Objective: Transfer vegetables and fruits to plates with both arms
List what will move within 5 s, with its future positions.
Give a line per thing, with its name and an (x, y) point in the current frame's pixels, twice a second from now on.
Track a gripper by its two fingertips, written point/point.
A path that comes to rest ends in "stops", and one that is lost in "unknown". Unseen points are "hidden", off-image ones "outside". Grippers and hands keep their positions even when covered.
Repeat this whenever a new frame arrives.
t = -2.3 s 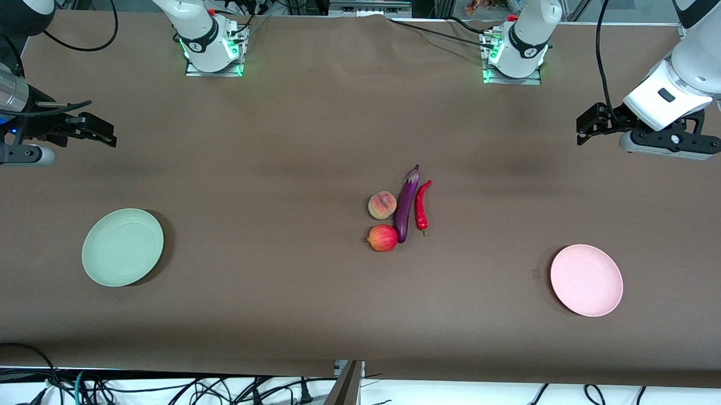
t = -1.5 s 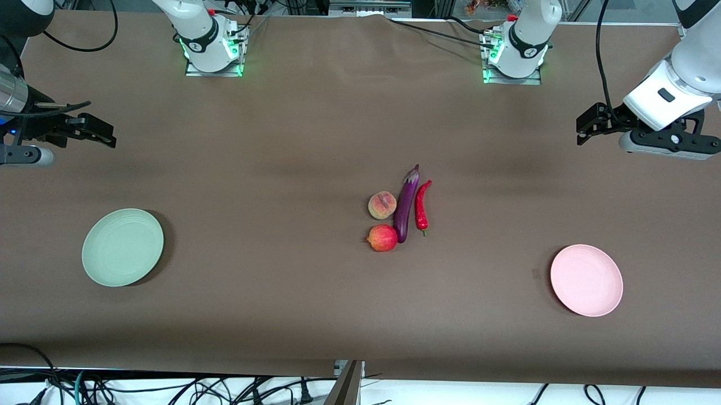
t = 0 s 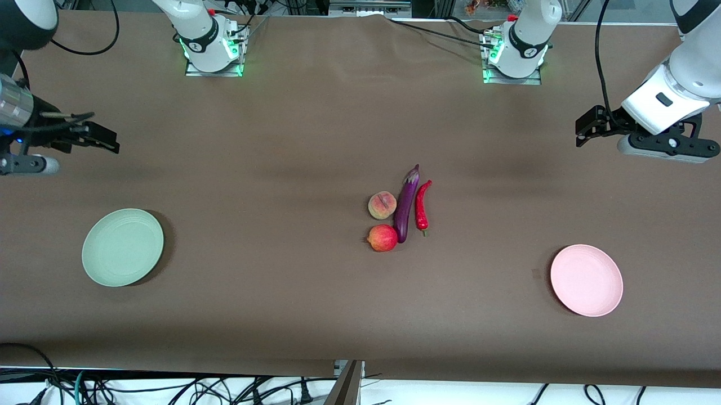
red chili pepper: (421, 207) (421, 207) (421, 207) (421, 207) (421, 207) (421, 207) (428, 208) (495, 224) hidden hidden hidden
robot's left gripper: (579, 143)/(624, 149) (550, 150)/(592, 159) (486, 193)/(521, 198) (433, 221)/(464, 219) (410, 223)/(438, 219) (411, 221)/(430, 219) (422, 222)/(431, 221) (483, 240)/(493, 241) (547, 263)/(558, 268) (561, 281)/(572, 289) (556, 276)/(585, 297)
robot's right gripper: (72, 150)/(115, 150) (103, 168)/(141, 167) (149, 192)/(185, 193) (210, 209)/(240, 213) (277, 210)/(306, 218) (319, 213)/(345, 224) (344, 207)/(369, 218) (360, 203)/(385, 211) (365, 199)/(390, 206) (367, 203)/(392, 209) (372, 203)/(394, 208)

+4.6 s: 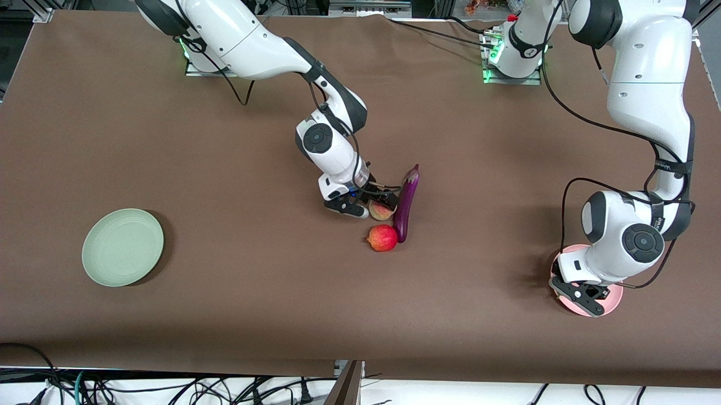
yellow-pink peach: (382, 207) (381, 208) (369, 216) (253, 232) (165, 242) (120, 248) (106, 252) (120, 237) hidden hidden hidden
purple eggplant: (406, 205) (406, 205) (406, 205) (406, 205) (406, 205) (410, 206) (422, 210) (506, 236) (579, 260) (584, 268) (585, 274)
robot's left gripper: (559, 280)/(574, 291) (550, 271)/(580, 292) (530, 239)/(560, 257) (459, 209)/(488, 224) (399, 192)/(427, 203) (397, 198)/(418, 207) (417, 205)/(427, 209) (496, 222)/(508, 226) (576, 245)/(588, 252) (594, 277)/(605, 286) (595, 280)/(612, 295)
robot's right gripper: (368, 203)/(393, 209) (372, 203)/(394, 208) (359, 211)/(382, 217) (228, 236)/(254, 236) (128, 245)/(152, 236) (101, 251)/(126, 240) (89, 255)/(119, 241) (125, 253)/(154, 243) (172, 248)/(203, 243) (285, 241)/(316, 246) (341, 231)/(369, 238)

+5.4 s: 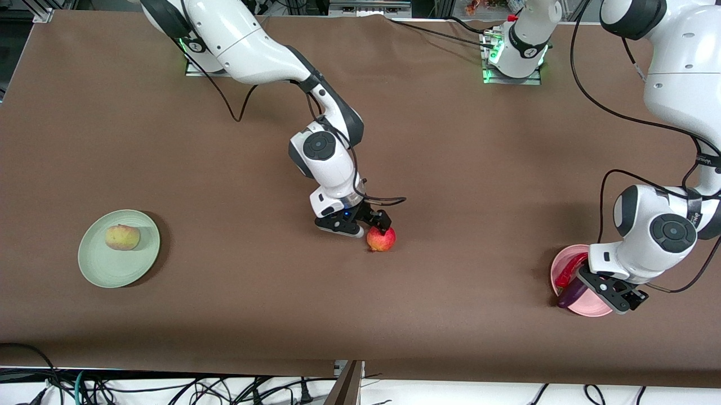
red pomegranate: (381, 237) (381, 237) (381, 237) (372, 241) (359, 247) (236, 257) (142, 252) (96, 249) (100, 251) (114, 251) (125, 247)
robot's left gripper: (589, 275)/(617, 301) (584, 249)/(616, 273) (580, 209)/(619, 228) (610, 177)/(658, 184) (598, 156)/(642, 158) (588, 151)/(632, 154) stops
robot's right gripper: (356, 227)/(384, 234) (362, 229)/(390, 236) (365, 232)/(393, 237) (370, 235)/(393, 239) (351, 241)/(376, 247) (222, 254)/(251, 252) (107, 248)/(134, 238) (76, 252)/(102, 239) (82, 255)/(109, 242) (98, 257)/(124, 245) (107, 255)/(133, 244)

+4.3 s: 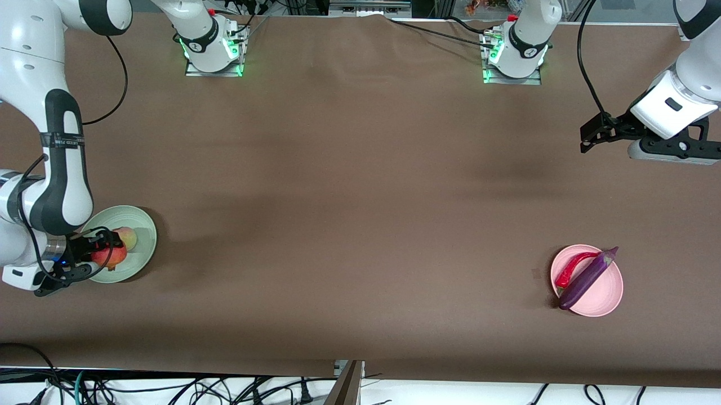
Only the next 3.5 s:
yellow-pink peach: (121, 239) (115, 239) (110, 240) (104, 240) (99, 240) stops
red pomegranate: (109, 253) (120, 249) (130, 245) stops
robot's right gripper: (92, 257)/(118, 245) (105, 257)/(131, 246) (115, 249)/(139, 239) (114, 247)/(141, 236) (92, 249)/(124, 236) (82, 218)/(121, 216) (70, 160)/(114, 159) (67, 142)/(113, 141)

